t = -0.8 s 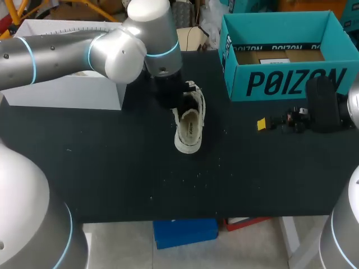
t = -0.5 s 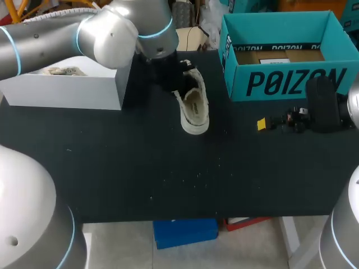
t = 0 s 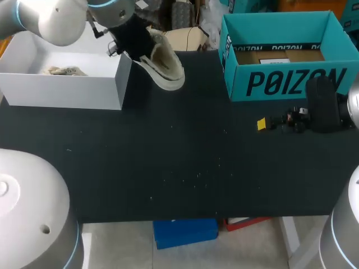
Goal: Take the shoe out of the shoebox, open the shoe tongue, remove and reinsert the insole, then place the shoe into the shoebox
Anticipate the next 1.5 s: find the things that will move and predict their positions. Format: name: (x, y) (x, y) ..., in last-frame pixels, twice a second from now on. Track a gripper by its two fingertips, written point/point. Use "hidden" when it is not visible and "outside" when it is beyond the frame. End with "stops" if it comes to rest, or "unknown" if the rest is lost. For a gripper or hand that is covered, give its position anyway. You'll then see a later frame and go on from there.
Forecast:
white canvas shoe: (154, 58) (99, 41) (67, 34) (66, 31)
robot's left gripper: (144, 59)/(143, 60) (89, 45)/(89, 46) (59, 44)/(59, 45) (63, 44)/(63, 45)

